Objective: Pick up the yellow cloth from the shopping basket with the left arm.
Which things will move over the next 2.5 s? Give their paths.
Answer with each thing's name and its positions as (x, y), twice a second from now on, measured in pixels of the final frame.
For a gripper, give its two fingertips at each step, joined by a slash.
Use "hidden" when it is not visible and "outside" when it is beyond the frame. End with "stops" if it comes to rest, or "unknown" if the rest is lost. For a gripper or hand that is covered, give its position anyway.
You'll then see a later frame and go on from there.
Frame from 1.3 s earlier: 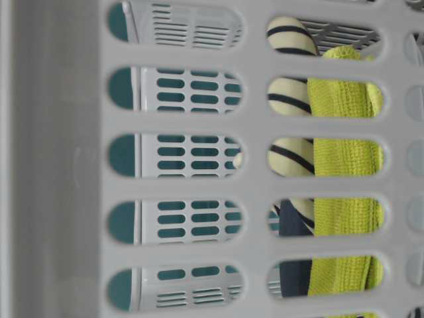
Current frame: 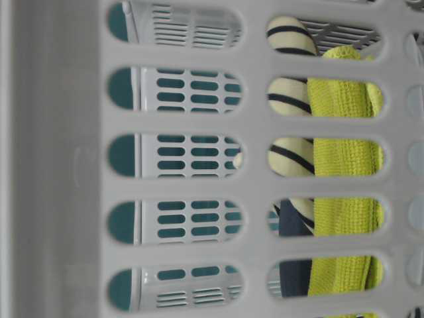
yellow cloth: (347, 185) (347, 185) (348, 187) (341, 199) (160, 197) hidden
robot gripper: outside (216, 203)/(199, 182) (374, 192)/(367, 176) (362, 202)/(357, 190) (172, 178)/(169, 170) outside

